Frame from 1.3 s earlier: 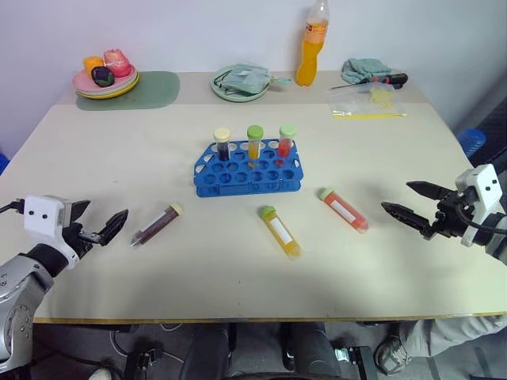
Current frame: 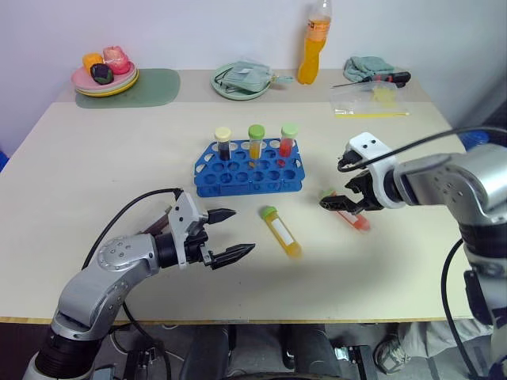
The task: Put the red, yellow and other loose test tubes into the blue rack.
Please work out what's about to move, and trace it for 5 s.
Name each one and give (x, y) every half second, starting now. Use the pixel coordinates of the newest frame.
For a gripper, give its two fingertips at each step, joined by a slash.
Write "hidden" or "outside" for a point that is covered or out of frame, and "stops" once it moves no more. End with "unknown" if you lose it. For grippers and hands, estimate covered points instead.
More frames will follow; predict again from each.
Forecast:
red test tube with green cap: (344, 210) (344, 210) (325, 183) (295, 138) (284, 153) (280, 157) (283, 163) (284, 165) (284, 165) hidden hidden
yellow test tube with green cap: (279, 231) (279, 231) (279, 231) (279, 231) (279, 231) (279, 231) (279, 231) (279, 231) (269, 216) (259, 191) (250, 164)
left gripper: (236, 212)/(255, 245) (236, 221)/(256, 255) (228, 220)/(249, 252) (214, 211)/(237, 238) (215, 205)/(240, 234) (216, 201)/(241, 229) (197, 197)/(220, 223) (199, 216)/(217, 247) (201, 222)/(219, 254) (204, 214)/(225, 244) (209, 203)/(232, 231)
right gripper: (319, 203)/(345, 186) (328, 208)/(344, 195) (314, 181)/(328, 172) (284, 132)/(304, 130) (274, 148)/(292, 146) (269, 153)/(288, 148) (265, 208)/(282, 191) (263, 223)/(278, 211) (253, 210)/(266, 201) (246, 184)/(260, 176) (239, 155)/(255, 148)

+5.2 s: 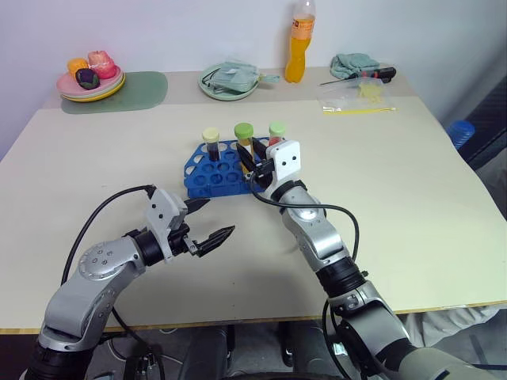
yellow test tube with green cap: (246, 153) (243, 159) (253, 168) stops
dark brown test tube with cream cap: hidden hidden (149, 228) (145, 226) (147, 204) (181, 134) (220, 150) (225, 158) (226, 156) (223, 160) (221, 169)
left gripper: (211, 199)/(235, 226) (212, 196)/(236, 223) (142, 177)/(173, 198) (142, 212)/(157, 228) (145, 199)/(155, 209) (175, 132)/(191, 136) (212, 149)/(230, 151) (218, 156)/(235, 159) (219, 153)/(236, 157) (214, 156)/(235, 161) (192, 162)/(228, 175)
right gripper: (237, 143)/(253, 137) (234, 151)/(250, 146) (218, 166)/(239, 137) (232, 226)/(239, 187) (236, 226)/(246, 189) (254, 211)/(273, 187) (262, 207)/(280, 183) (262, 206)/(281, 184) (263, 205)/(282, 183) (263, 206)/(282, 183) (275, 204)/(294, 182)

